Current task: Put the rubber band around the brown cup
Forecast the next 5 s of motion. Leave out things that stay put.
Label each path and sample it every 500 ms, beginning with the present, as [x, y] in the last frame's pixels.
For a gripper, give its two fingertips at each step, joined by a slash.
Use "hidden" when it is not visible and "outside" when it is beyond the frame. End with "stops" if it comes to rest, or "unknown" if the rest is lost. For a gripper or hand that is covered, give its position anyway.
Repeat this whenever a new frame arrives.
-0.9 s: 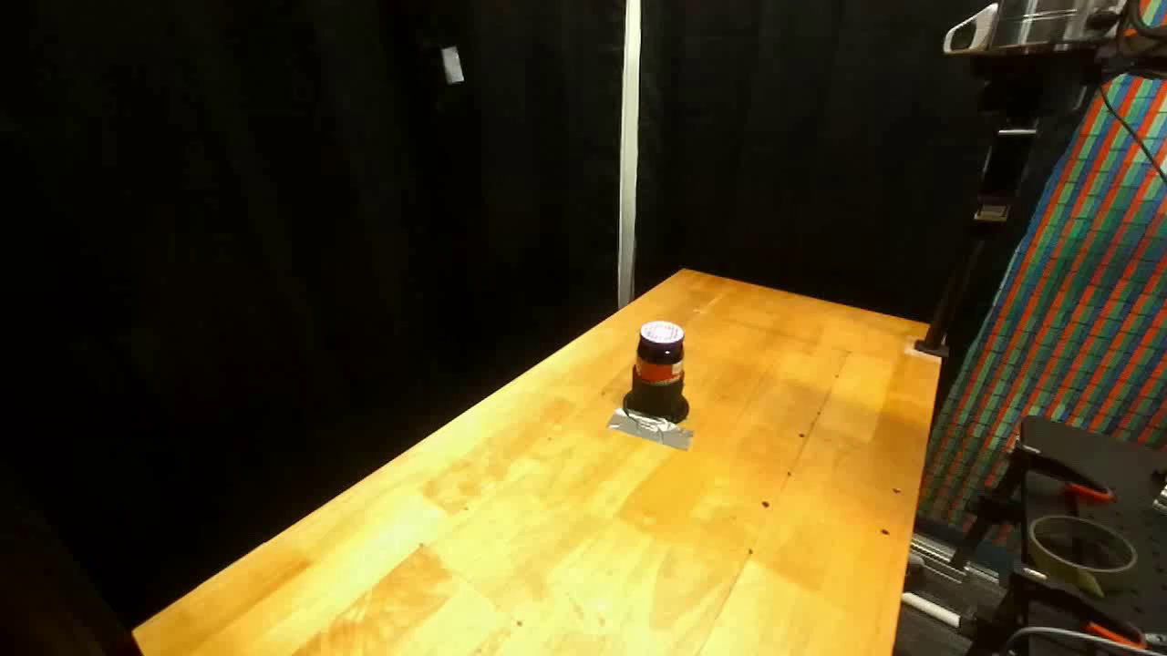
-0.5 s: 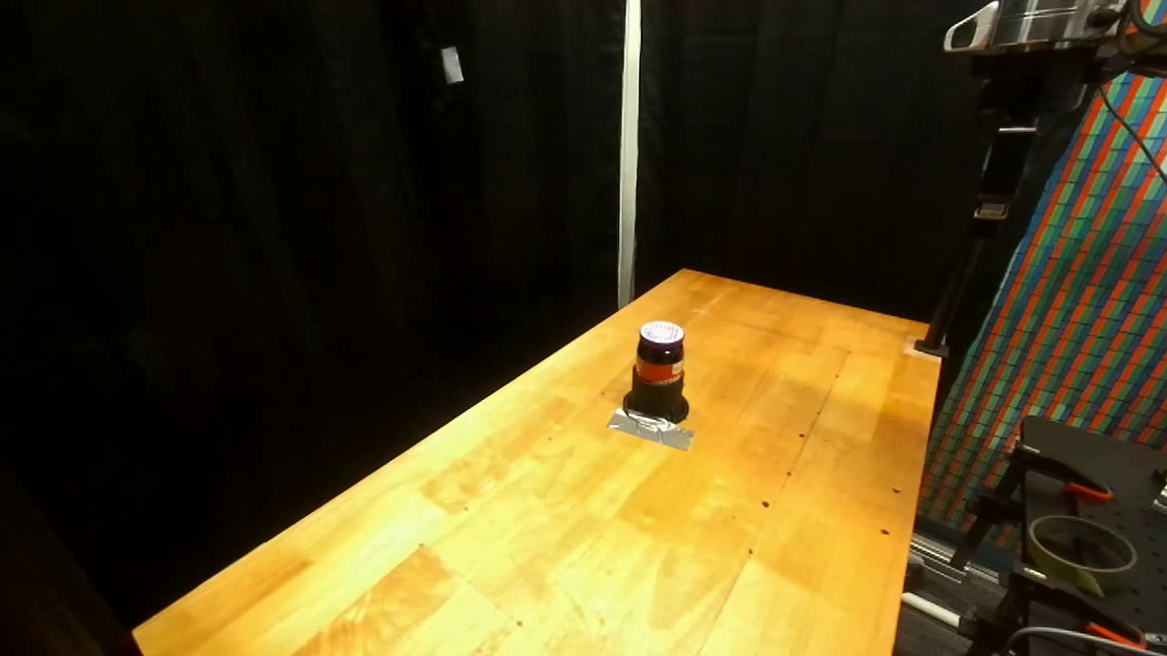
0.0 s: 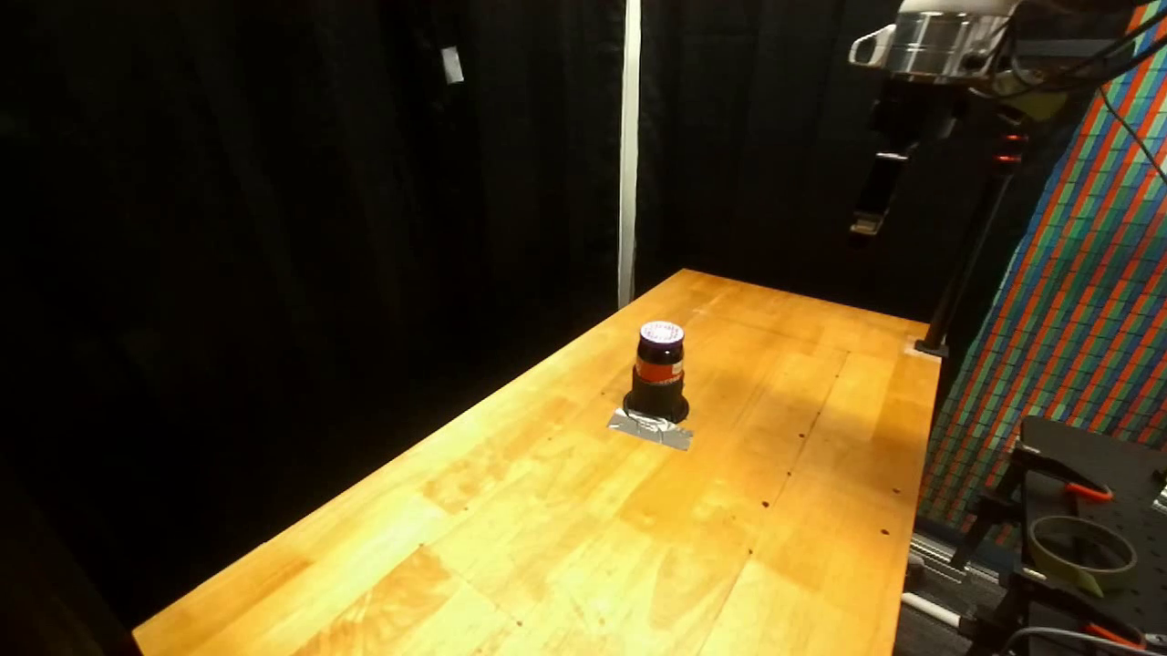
rubber band: [864, 228] [738, 243] [673, 280] [644, 307] [634, 328] [642, 337] [645, 339] [655, 344] [667, 343] stops
gripper: [871, 225]/[859, 247] [745, 248]/[728, 268] [680, 279]/[660, 299] [648, 304]/[627, 325] [648, 320]/[626, 344] [657, 332]/[636, 357] [659, 331]/[636, 359] [677, 338]/[653, 371] [685, 338]/[659, 370] [703, 344]/[675, 376] [695, 361]/[679, 377]

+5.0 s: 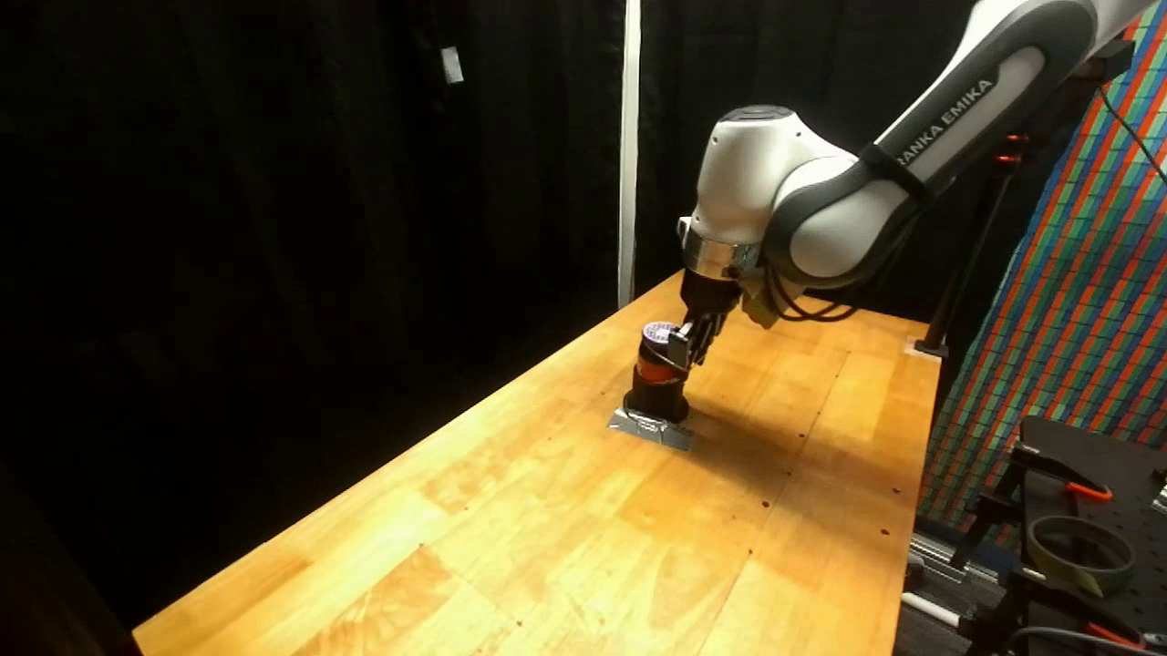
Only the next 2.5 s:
gripper: [695, 361]/[679, 377] [717, 360]/[713, 366] [704, 319]/[700, 324] [759, 405]/[756, 411] [762, 357]/[755, 371] [780, 293]/[760, 330]

